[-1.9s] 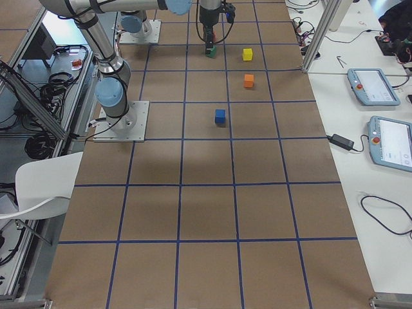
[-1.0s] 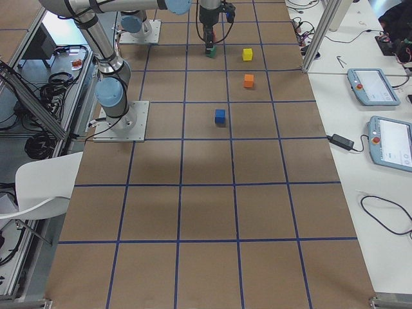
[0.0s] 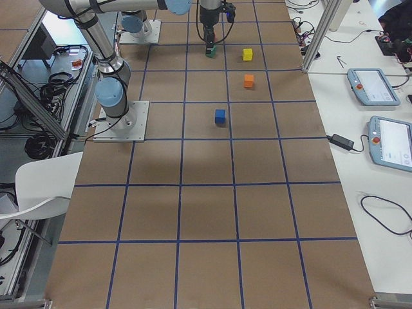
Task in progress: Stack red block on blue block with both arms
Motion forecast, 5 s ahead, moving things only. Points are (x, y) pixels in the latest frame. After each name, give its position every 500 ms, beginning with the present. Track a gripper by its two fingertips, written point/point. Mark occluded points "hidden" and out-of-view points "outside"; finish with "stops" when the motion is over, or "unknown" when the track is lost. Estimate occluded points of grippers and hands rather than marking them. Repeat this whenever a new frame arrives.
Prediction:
red block: hidden hidden hidden hidden hidden (217, 32) (222, 40) (228, 49) (228, 56) (227, 64) (227, 68)
robot's left gripper: outside/(219, 2) (214, 14)/(215, 22) (210, 27)/(210, 35) (210, 31)/(210, 39) (212, 33)/(213, 38) (217, 29)/(217, 32) (222, 33)/(223, 37) (229, 47)/(230, 51) (229, 61)/(230, 66) (227, 65)/(228, 71) (229, 57)/(230, 67)

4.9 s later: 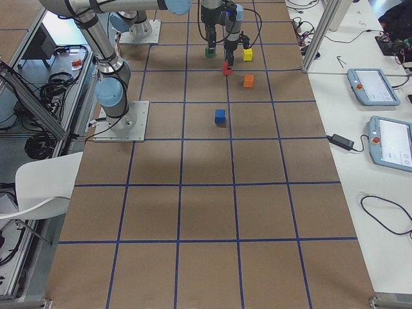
robot's left gripper: (228, 59)/(230, 69) (230, 35)/(231, 45) outside/(230, 7) outside outside stops
robot's right gripper: (208, 41)/(211, 53) (209, 40)/(210, 53) (212, 40)/(213, 54) (222, 44)/(225, 57) (228, 48)/(231, 59) (229, 53)/(231, 64) (229, 57)/(230, 67) (228, 60)/(230, 71) (227, 62)/(229, 72) (227, 64)/(228, 70) (228, 59)/(228, 65)

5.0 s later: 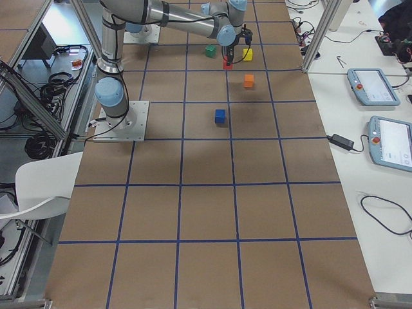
red block: (227, 63) (227, 78) (225, 93) (221, 108) stops
robot's right gripper: (228, 59)/(228, 66) (229, 72)/(229, 78) (224, 91)/(224, 99) (222, 103)/(223, 111) (221, 104)/(222, 111) (221, 104)/(222, 112) (221, 104)/(221, 111) (220, 104)/(221, 112) (218, 101)/(219, 114) (219, 91)/(221, 105) (220, 67)/(221, 80)

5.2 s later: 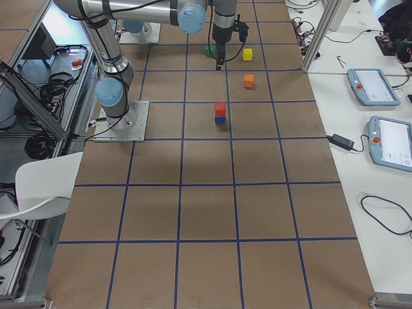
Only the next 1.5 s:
robot's right gripper: (218, 58)/(218, 71) (214, 48)/(214, 60) (215, 45)/(215, 57) (215, 44)/(215, 57)

